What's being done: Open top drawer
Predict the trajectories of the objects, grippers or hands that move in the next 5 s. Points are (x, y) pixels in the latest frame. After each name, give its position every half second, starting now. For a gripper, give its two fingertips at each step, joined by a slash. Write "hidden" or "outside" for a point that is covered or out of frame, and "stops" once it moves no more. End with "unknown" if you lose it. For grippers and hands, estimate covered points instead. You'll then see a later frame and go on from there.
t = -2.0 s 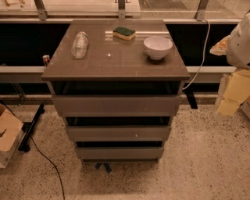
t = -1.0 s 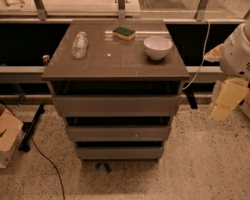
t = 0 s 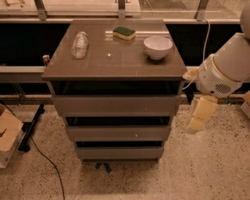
grey top drawer: (117, 93) (117, 93) (117, 93) (117, 93) (117, 93) (117, 93) (117, 93) (117, 93) (117, 94) (117, 97) (116, 101)
robot gripper with yellow fingers: (191, 132)/(183, 77) (182, 133)/(179, 79) (168, 134)/(173, 82) (159, 129)/(169, 83) (151, 127)/(163, 85) (147, 123)/(158, 86) (143, 121)/(152, 87) (141, 120)/(149, 90) (145, 117)/(149, 96) (148, 112)/(149, 103) (148, 119)/(149, 109)

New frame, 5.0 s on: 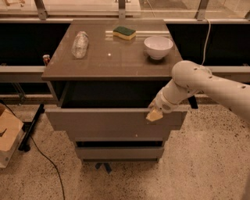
grey top drawer: (116, 101) (116, 103) (116, 105) (116, 106) (116, 109) (116, 113) (116, 118) stops
robot gripper with yellow fingers: (148, 119)/(149, 109) (148, 127)/(150, 107) (148, 134)/(152, 105) (150, 140)/(155, 109) (152, 147)/(157, 118) (156, 147)/(159, 129) (159, 150)/(162, 139) (160, 151)/(162, 139) (159, 153)/(162, 138) (159, 156)/(163, 136) (160, 162)/(166, 130)

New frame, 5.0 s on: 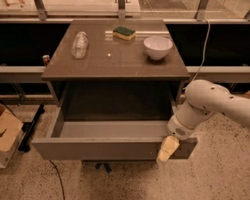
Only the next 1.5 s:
robot gripper with yellow fingers: (160, 162)/(166, 130) (161, 162)/(166, 129) (165, 167)/(169, 134) (169, 171)/(171, 138)

